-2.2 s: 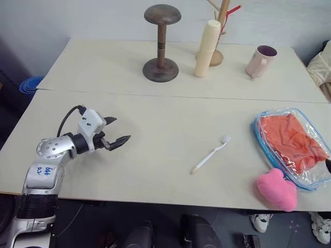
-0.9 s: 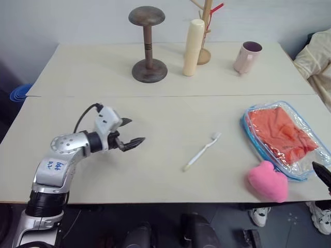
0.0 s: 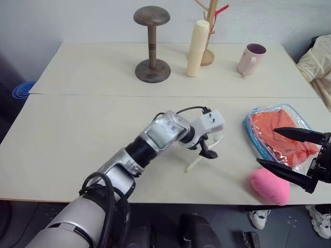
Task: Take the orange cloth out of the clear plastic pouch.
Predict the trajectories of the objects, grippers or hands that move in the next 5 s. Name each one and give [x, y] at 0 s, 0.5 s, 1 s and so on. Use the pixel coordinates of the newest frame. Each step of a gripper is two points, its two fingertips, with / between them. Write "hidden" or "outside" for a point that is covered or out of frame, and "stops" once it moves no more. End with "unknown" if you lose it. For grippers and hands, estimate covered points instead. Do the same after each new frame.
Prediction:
white toothbrush: [205, 153] [193, 147] [130, 141] [59, 149] [57, 148] hidden hidden hidden hidden [56, 148] [58, 146]
clear plastic pouch with blue trim: [286, 143] [285, 143] [281, 141] [283, 142] [287, 144] [285, 142] [284, 142] [275, 142] [213, 136] [177, 133] [179, 133]
orange cloth: [282, 137] [281, 136] [276, 134] [279, 136] [283, 138] [281, 136] [281, 136] [271, 137] [209, 135] [172, 133] [173, 133]
pink plush keychain: [270, 185] [269, 184] [265, 182] [268, 183] [270, 185] [268, 184] [268, 183] [268, 183] [258, 174] [252, 168] [251, 168]
left gripper: [211, 139]/[217, 157] [199, 140]/[203, 144] [135, 132]/[136, 134] [64, 137]/[64, 139] [42, 130]/[59, 133] [118, 127]/[123, 142] [178, 125]/[172, 150] [176, 124]/[171, 150] [161, 131]/[157, 158] [153, 135]/[149, 163] [156, 135]/[152, 163]
right gripper: [273, 130]/[257, 159] [265, 129]/[249, 158] [243, 123]/[231, 152] [225, 120]/[217, 148] [236, 120]/[227, 147] [253, 131]/[242, 147] [261, 140]/[252, 146] [247, 143]/[244, 146] [197, 151]/[197, 156] [183, 138]/[181, 153] [230, 128]/[220, 152]

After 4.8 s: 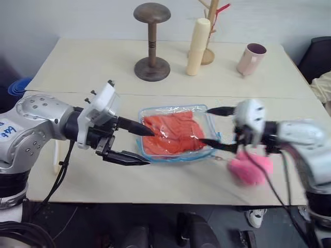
white toothbrush: [57, 147] [59, 145] [59, 145] [61, 144] hidden [63, 143] [61, 145] [57, 146] [57, 147] [58, 146] [61, 143]
clear plastic pouch with blue trim: [178, 133] [179, 133] [180, 133] [182, 133] [181, 133] [183, 133] [180, 132] [183, 129] [181, 131] [182, 133] [185, 133]
orange cloth: [173, 133] [174, 133] [175, 133] [176, 133] [176, 133] [178, 133] [176, 132] [178, 128] [176, 130] [176, 132] [179, 132]
pink plush keychain: [250, 168] [251, 167] [250, 165] [207, 169] [193, 174] [197, 175] [193, 174] [158, 164] [132, 158] [123, 156] [127, 156]
left gripper: [155, 135]/[151, 162] [159, 135]/[153, 163] [159, 133]/[153, 162] [162, 132]/[157, 159] [179, 137]/[176, 161] [209, 164]/[202, 187] [197, 169]/[195, 178] [156, 160]/[158, 166] [128, 150]/[132, 157] [126, 146]/[131, 155] [147, 151]/[151, 157]
right gripper: [206, 111]/[198, 139] [265, 152]/[252, 171] [261, 160]/[254, 166] [213, 165]/[211, 171] [195, 163]/[194, 184] [226, 126]/[220, 153] [214, 131]/[217, 150] [218, 142]/[220, 147] [219, 143]/[221, 149] [221, 145]/[220, 162] [218, 150]/[212, 172]

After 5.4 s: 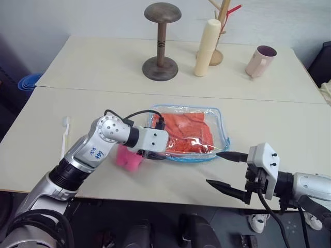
clear plastic pouch with blue trim: [187, 133] [190, 131] [193, 128] [191, 128] [190, 127] [189, 126] [191, 127] [194, 126] [191, 129] [193, 134] [195, 136]
orange cloth: [182, 133] [183, 130] [186, 127] [184, 127] [184, 126] [183, 126] [187, 127] [203, 139] [272, 161] [274, 142] [275, 135]
pink plush keychain: [130, 156] [133, 154] [137, 152] [138, 153] [136, 153] [134, 152] [139, 151] [141, 154] [141, 154] [140, 159] [140, 160]
left gripper: [164, 154]/[167, 158] [170, 144]/[172, 147] [175, 131]/[176, 134] [174, 133]/[175, 136] [175, 134]/[177, 136] [179, 132]/[181, 135] [182, 131]/[184, 134] [175, 128]/[177, 130] [166, 129]/[168, 131] [175, 141]/[176, 148] [176, 143]/[178, 156]
right gripper: [216, 154]/[206, 180] [210, 154]/[203, 174] [204, 154]/[200, 166] [197, 141]/[194, 145] [206, 129]/[192, 149] [185, 122]/[177, 144] [182, 134]/[180, 136] [202, 146]/[200, 148] [277, 161]/[275, 163] [272, 146]/[270, 151] [270, 141]/[264, 156]

